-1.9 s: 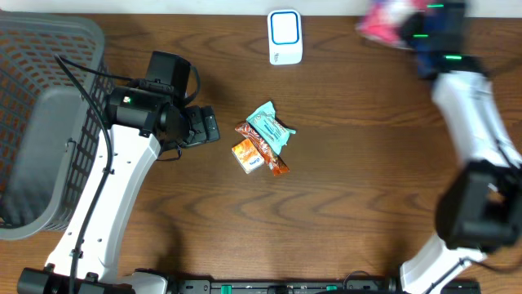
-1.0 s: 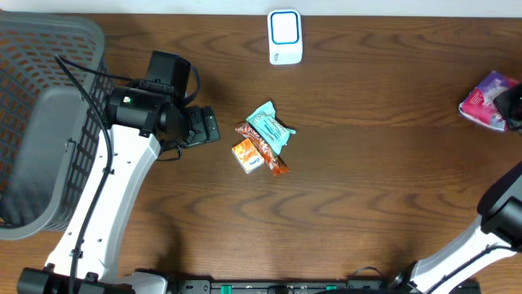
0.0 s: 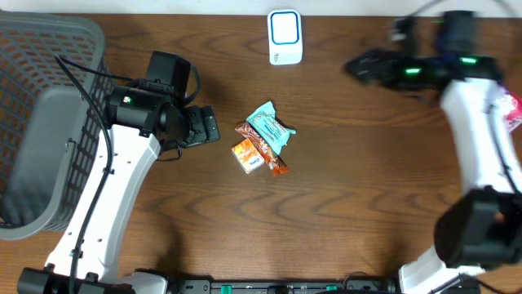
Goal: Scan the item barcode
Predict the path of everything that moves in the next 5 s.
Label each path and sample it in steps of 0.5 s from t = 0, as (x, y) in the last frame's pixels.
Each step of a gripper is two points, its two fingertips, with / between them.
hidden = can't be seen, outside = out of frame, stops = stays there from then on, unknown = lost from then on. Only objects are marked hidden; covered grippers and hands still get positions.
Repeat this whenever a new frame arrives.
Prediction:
teal packet: (270, 127) (270, 127) (271, 127) (276, 113) (289, 44) (313, 25) (386, 49) (455, 75) (460, 91) stops
robot's right gripper: (348, 67)/(373, 73) (275, 111)/(294, 108) (265, 130)/(280, 126) (273, 127)/(273, 127) (286, 44)/(286, 44) (284, 29)/(284, 29) (334, 27)/(334, 27) (462, 66)/(462, 66) (458, 72)/(483, 92) (366, 62)/(383, 75) (257, 110)/(277, 106)

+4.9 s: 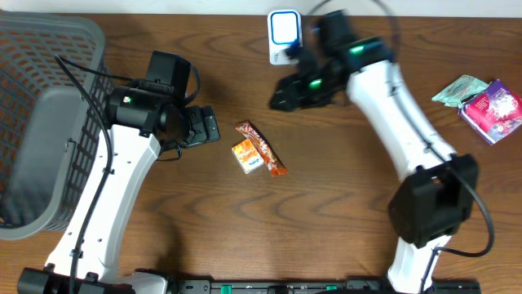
red-brown candy bar: (262, 148) (265, 145) (267, 145) (268, 136) (272, 110) (273, 80) (268, 77) (268, 79) (263, 69) (292, 42) (314, 33)
robot's right gripper: (269, 106)/(287, 103) (260, 138)/(279, 135) (267, 148)/(276, 147) (263, 151)/(263, 151) (284, 110)/(284, 110) (281, 43)/(281, 43) (276, 37)/(289, 36) (265, 86)/(280, 83) (269, 73)/(269, 73) (308, 18)/(308, 18) (294, 39)/(294, 39)

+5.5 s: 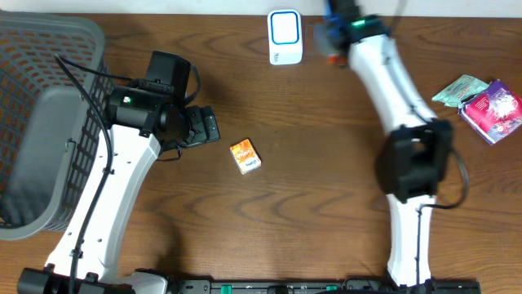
red-brown candy bar: (333, 37) (458, 67) (455, 105) (454, 121) stops
small orange tissue pack: (245, 156) (245, 156) (245, 156) (245, 156) (245, 156) (245, 156) (245, 156) (248, 155) (261, 152) (275, 149) (277, 148)
robot's right gripper: (349, 40)/(349, 40) (469, 75)/(469, 75) (450, 76)/(478, 91) (334, 92)/(355, 99) (249, 128)/(275, 119) (236, 139)/(268, 129) (239, 143)/(262, 138) (249, 149)/(258, 148) (288, 134)/(294, 133) (284, 129)/(302, 126) (280, 132)/(306, 128)

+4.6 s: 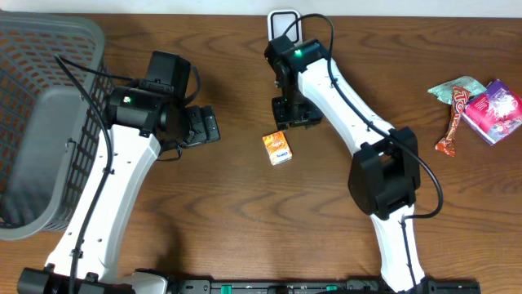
small orange tissue pack: (277, 148) (277, 148) (277, 148) (274, 151) (270, 143) (265, 134) hidden hidden hidden hidden hidden
robot's right gripper: (284, 131)/(304, 127) (280, 131)/(305, 127) (277, 143)/(295, 142) (277, 153)/(277, 153) (271, 137)/(271, 137) (265, 136)/(265, 136) (272, 107)/(272, 107) (300, 25)/(300, 25) (289, 25)/(289, 25) (304, 30)/(304, 30) (332, 29)/(332, 29)

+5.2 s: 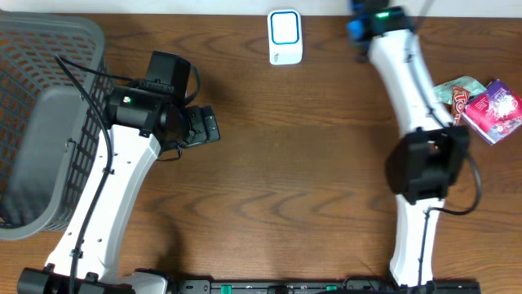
small orange tissue pack: hidden hidden (480, 108) hidden (480, 172) (480, 172) (477, 166) (461, 136) (458, 130) stops
robot's right gripper: (392, 39)/(392, 39) (481, 82)/(481, 82) (475, 100)/(498, 108) (453, 100)/(495, 117) (507, 107)/outside (516, 182)/(516, 182) (490, 187)/(490, 187) (465, 138)/(465, 138) (513, 111)/(518, 123) (414, 137)/(449, 161) (380, 185)/(410, 212)

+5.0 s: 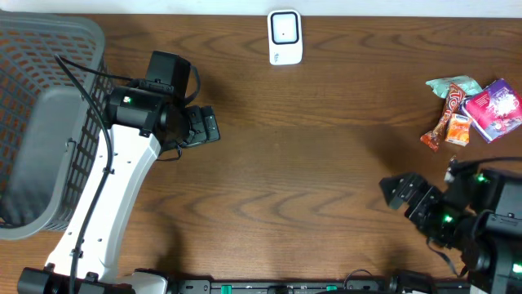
robot's right gripper: (380, 185)/(410, 212) (371, 218)/(401, 252) (376, 200)/(406, 229) (363, 166)/(399, 154) (374, 166)/(413, 160) (376, 164)/(415, 163) (381, 166)/(426, 166) (390, 165)/(436, 169) (382, 166)/(428, 167) stops

